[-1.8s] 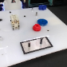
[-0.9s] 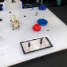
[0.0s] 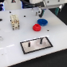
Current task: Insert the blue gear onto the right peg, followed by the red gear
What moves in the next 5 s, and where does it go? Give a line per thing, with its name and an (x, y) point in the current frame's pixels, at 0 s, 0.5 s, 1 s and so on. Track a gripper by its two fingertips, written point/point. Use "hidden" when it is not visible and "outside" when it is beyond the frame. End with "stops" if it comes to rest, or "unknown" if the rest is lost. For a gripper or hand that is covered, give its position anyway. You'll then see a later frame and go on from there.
blue gear: (43, 22) (43, 22) (43, 22) (43, 22) (43, 22) (45, 22) (47, 21) (48, 21) (48, 28) (45, 35) (43, 38)
robot gripper: (41, 17)/(57, 15) (39, 24)/(54, 22) (38, 24)/(53, 22) (36, 23)/(50, 20) (38, 23)/(49, 21) (39, 23)/(50, 21) (40, 23)/(53, 20) (41, 23)/(55, 20) (40, 30)/(55, 27) (37, 37)/(53, 34) (36, 41)/(51, 38)

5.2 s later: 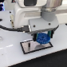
blue gear: (43, 38) (43, 36) (42, 38) (42, 40) (42, 42) (41, 42) stops
robot gripper: (35, 41)/(51, 38) (35, 38)/(51, 35) (35, 41)/(50, 38) (34, 43)/(49, 40) (34, 44)/(49, 41) (33, 45)/(50, 41) (33, 39)/(53, 36) (34, 31)/(55, 27) (33, 28)/(51, 25) (30, 30)/(47, 27) (30, 31)/(45, 28)

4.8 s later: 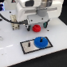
red gear: (37, 28) (37, 28) (38, 28) (40, 25) (41, 24) (44, 29) (46, 34) (45, 36) (44, 37) (43, 37) (43, 37)
robot gripper: (29, 31)/(45, 28) (31, 31)/(43, 29) (34, 30)/(43, 28) (35, 27)/(45, 25) (36, 27)/(47, 25) (38, 32)/(50, 30) (40, 37)/(52, 34) (39, 39)/(51, 36) (38, 40)/(50, 38) (37, 40)/(49, 38) (37, 40)/(48, 38)

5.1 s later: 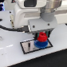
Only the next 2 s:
red gear: (42, 37) (42, 38) (42, 40) (41, 41) (42, 40)
robot gripper: (36, 40)/(48, 38) (36, 41)/(48, 38) (36, 42)/(47, 40) (35, 43)/(48, 40) (32, 42)/(52, 38)

